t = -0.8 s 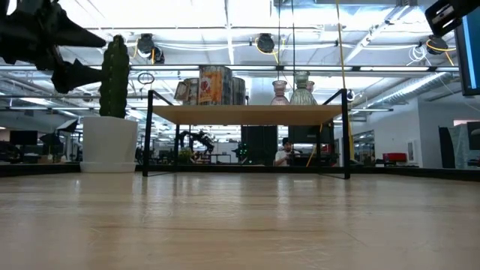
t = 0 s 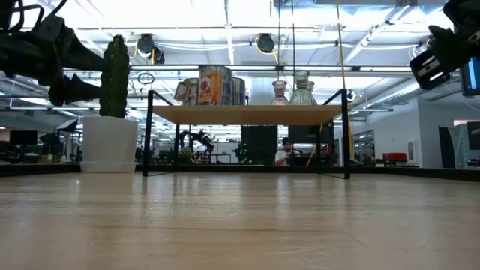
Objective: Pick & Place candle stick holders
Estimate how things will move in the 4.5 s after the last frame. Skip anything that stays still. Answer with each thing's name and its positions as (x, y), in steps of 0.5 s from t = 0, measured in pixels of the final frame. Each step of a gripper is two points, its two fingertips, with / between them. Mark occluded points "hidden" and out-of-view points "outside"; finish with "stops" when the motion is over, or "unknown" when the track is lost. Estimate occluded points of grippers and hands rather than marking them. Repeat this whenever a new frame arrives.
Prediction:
robot's left gripper: (114, 91)/(116, 68) (113, 95)/(116, 74) (116, 83)/(101, 50) (115, 79)/(95, 48) stops
robot's right gripper: (460, 8)/(434, 29) outside/(460, 23) outside/(453, 37) outside/(463, 34) stops

